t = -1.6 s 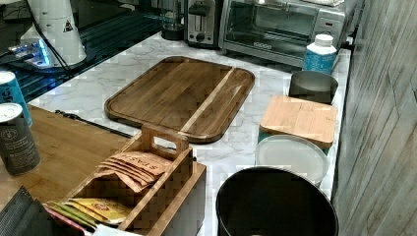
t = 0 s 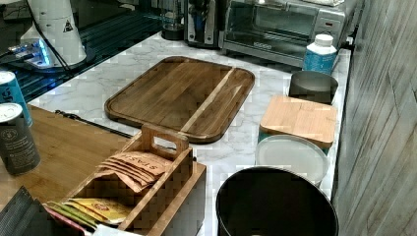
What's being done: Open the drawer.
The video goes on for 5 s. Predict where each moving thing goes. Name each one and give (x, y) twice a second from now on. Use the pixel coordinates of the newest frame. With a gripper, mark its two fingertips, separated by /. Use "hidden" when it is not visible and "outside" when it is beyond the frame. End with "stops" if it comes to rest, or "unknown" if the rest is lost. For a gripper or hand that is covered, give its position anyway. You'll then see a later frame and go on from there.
robot gripper: (199, 41)/(220, 29) (174, 68)/(198, 52) (147, 92)/(176, 75) (121, 115)/(154, 98) (121, 128)/(155, 111) (127, 138)/(160, 120) (129, 141)/(162, 124) (131, 145)/(164, 129) (132, 145)/(166, 129) (132, 144)/(168, 128) (132, 143)/(169, 127)

